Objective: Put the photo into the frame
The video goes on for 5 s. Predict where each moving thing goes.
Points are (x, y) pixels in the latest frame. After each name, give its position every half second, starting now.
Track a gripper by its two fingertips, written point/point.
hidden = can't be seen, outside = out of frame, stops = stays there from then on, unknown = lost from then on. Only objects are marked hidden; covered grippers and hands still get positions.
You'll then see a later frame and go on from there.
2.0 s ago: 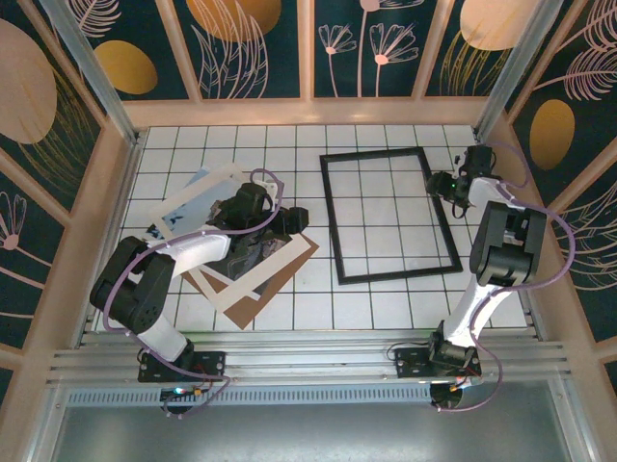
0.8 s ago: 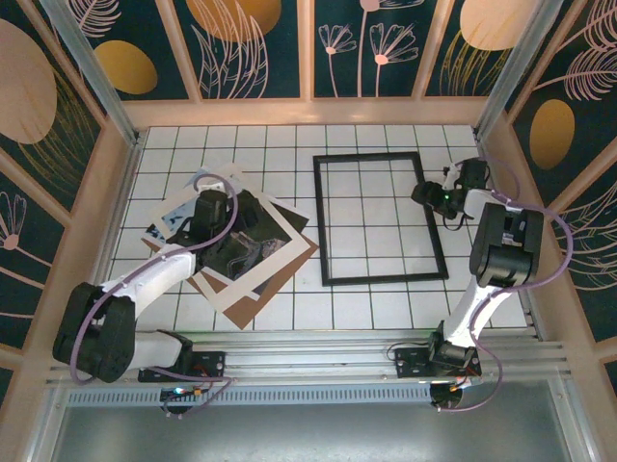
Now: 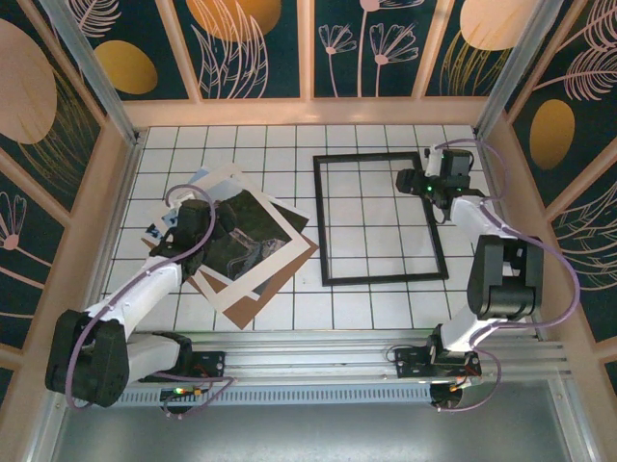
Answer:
cream mat border: (228, 233) (228, 233) (228, 233) (228, 233) (229, 231) (233, 227) (236, 225) (236, 224) (237, 223) (237, 217) (236, 211)
robot's left gripper: (193, 227)/(223, 212) (170, 242)/(195, 221) (173, 254)/(196, 234) (180, 253)/(200, 235) (183, 250)/(199, 237) (189, 246)/(203, 234) (195, 241)/(208, 228) (197, 241)/(210, 227) (197, 240)/(210, 226) (197, 240)/(210, 226) (184, 239)/(202, 220)
robot's right gripper: (401, 178)/(424, 180) (382, 182)/(402, 184) (345, 195)/(360, 194) (287, 206)/(300, 203) (273, 205)/(287, 203) (272, 206)/(284, 204) (274, 206)/(287, 206) (273, 211)/(286, 209) (277, 211)/(284, 209) (280, 209)/(284, 207) (283, 200)/(283, 200)

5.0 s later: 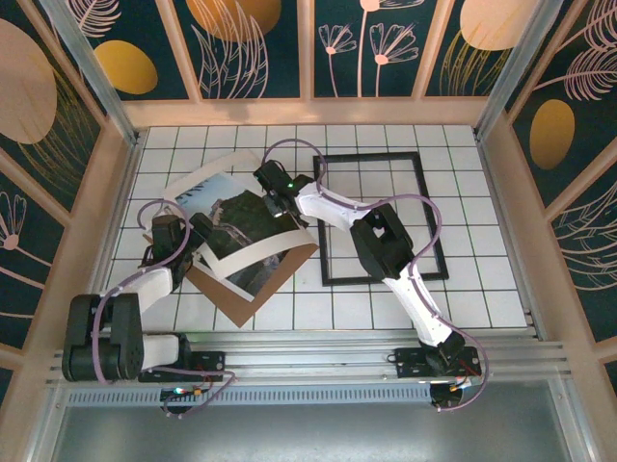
black picture frame: (374, 216) (374, 216) (374, 216) (374, 216) (374, 216) (374, 216) (374, 216) (373, 216) (372, 216) (360, 223) (357, 227)
cream mat border: (236, 211) (242, 197) (246, 196) (257, 180) (267, 165) (275, 153) (278, 147) (281, 135) (282, 136) (310, 160) (332, 169)
landscape photo: (227, 229) (227, 229) (227, 229) (227, 229) (227, 229) (227, 229) (227, 229) (226, 229) (226, 230) (217, 232) (214, 231)
brown backing board: (231, 245) (231, 245) (231, 245) (231, 245) (231, 245) (231, 245) (231, 245) (231, 245) (229, 245) (219, 245) (215, 245)
robot's left gripper: (184, 240)/(203, 220) (185, 227)/(203, 208) (198, 210)/(204, 201) (204, 196)/(204, 195) (218, 162)/(218, 161) (240, 145)/(240, 145) (246, 137)/(246, 137) (244, 126)/(245, 126) (244, 127)/(244, 127) (275, 142)/(275, 142) (296, 153)/(296, 153)
robot's right gripper: (283, 200)/(283, 200) (290, 195)/(291, 195) (295, 194)/(295, 194) (296, 186)/(296, 186) (286, 170)/(311, 160) (372, 132)/(406, 135) (425, 174)/(452, 188) (421, 185)/(446, 200) (409, 188)/(431, 200) (396, 193)/(415, 203) (400, 217)/(419, 229)

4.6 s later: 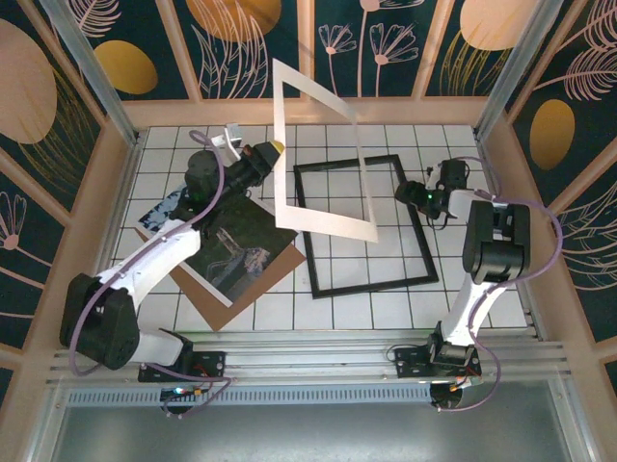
cream mat border: (319, 162) (335, 170) (353, 182) (373, 205) (361, 222) (353, 216) (355, 221) (356, 225) (356, 227) stops
robot's left gripper: (281, 145)/(281, 145) (295, 153)/(295, 152) (325, 160)/(326, 160) (330, 195)/(330, 194) (315, 214)/(315, 214) (307, 211)/(307, 210) (313, 217)/(313, 217) (310, 219)/(310, 219) (310, 226)/(310, 225) (306, 229)/(316, 222) (302, 231)/(317, 224)
robot's right gripper: (398, 195)/(417, 205) (400, 221)/(418, 233) (446, 194)/(466, 212) (443, 177)/(466, 193) (421, 183)/(446, 196) (412, 184)/(438, 196) (408, 187)/(433, 198) (404, 190)/(430, 200) (403, 191)/(429, 202) (399, 193)/(425, 203) (394, 195)/(419, 204)

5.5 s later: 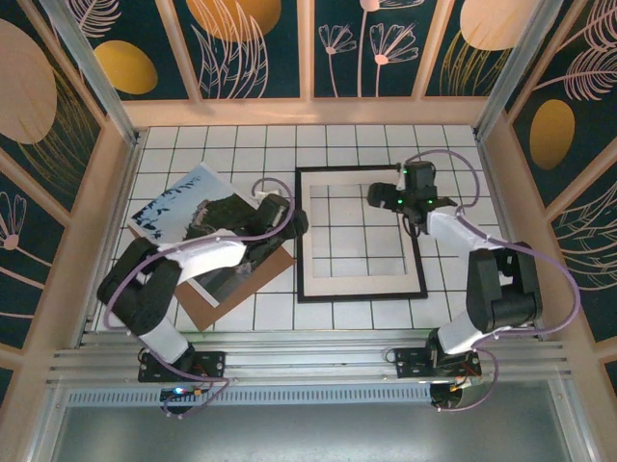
landscape photo: (209, 229) (209, 229) (210, 229) (211, 228) (213, 226) (214, 227) (216, 228) (222, 223) (242, 199) (258, 179) (259, 182)
robot's left gripper: (274, 223)/(300, 218) (173, 238)/(195, 219) (166, 251)/(188, 230) (170, 255)/(192, 235) (171, 255)/(192, 234) (172, 254)/(193, 234) (174, 253)/(195, 233) (177, 246)/(198, 226) (245, 205)/(276, 207) (263, 213)/(294, 228) (271, 206)/(286, 214)
robot's right gripper: (374, 193)/(401, 197) (264, 214)/(288, 206) (258, 215)/(281, 208) (254, 220)/(273, 216) (252, 220)/(269, 219) (252, 219)/(268, 222) (250, 215)/(265, 219) (267, 218)/(268, 218) (288, 179)/(288, 179) (293, 173)/(293, 173) (292, 173)/(292, 173)

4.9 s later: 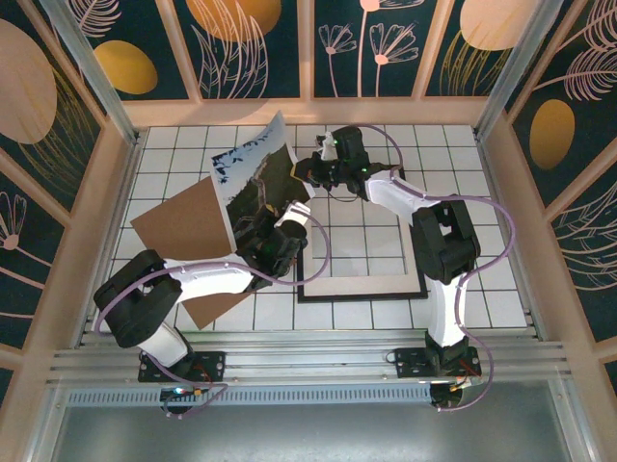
landscape photo: (259, 181) (258, 186) (263, 180) (267, 169) (267, 175) (264, 192) (264, 205) (277, 205) (300, 207) (339, 208) (353, 213)
robot's left gripper: (270, 207)/(287, 217) (278, 207)/(279, 208) (260, 186)/(261, 187) (224, 155)/(225, 155) (229, 211)/(229, 210) (227, 223)/(227, 222) (225, 229)/(225, 229) (226, 250)/(232, 232) (217, 235)/(239, 217) (232, 219)/(262, 208) (240, 216)/(271, 207)
robot's right gripper: (292, 173)/(292, 173) (291, 171)/(295, 175) (340, 114)/(352, 126) (339, 160)/(354, 171) (316, 201)/(327, 217) (307, 214)/(316, 230) (303, 210)/(306, 214) (323, 203)/(323, 204) (338, 206)/(338, 206) (386, 206)/(386, 206) (396, 214)/(396, 214)

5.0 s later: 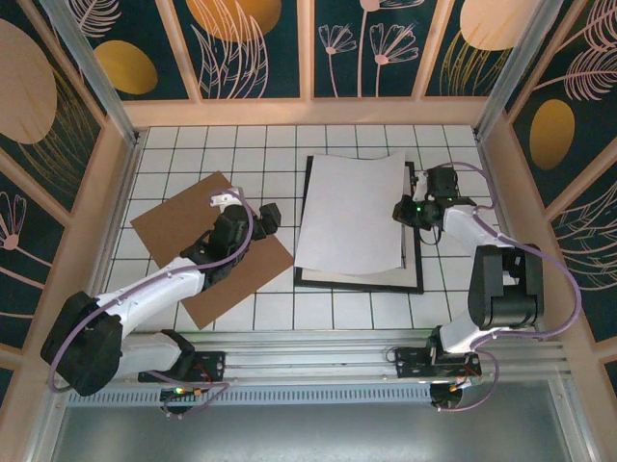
brown backing board: (211, 245) (211, 245) (211, 245) (211, 245) (211, 245) (211, 245) (211, 245) (214, 243) (218, 238) (224, 234) (221, 228)
robot's left gripper: (240, 216)/(271, 207) (240, 215)/(272, 207) (241, 215)/(272, 206) (241, 215)/(272, 207) (242, 215)/(273, 207) (229, 217)/(259, 206) (166, 255)/(189, 231) (158, 268)/(180, 242) (167, 256)/(186, 234) (172, 245)/(190, 223) (171, 241)/(189, 219)
robot's right gripper: (396, 214)/(396, 214) (397, 217)/(397, 217) (399, 214)/(400, 214) (399, 216)/(403, 218) (401, 217)/(413, 223) (373, 205)/(391, 208) (264, 223)/(286, 216) (253, 226)/(274, 220) (253, 223)/(272, 221) (265, 221)/(279, 224) (266, 217)/(275, 222)

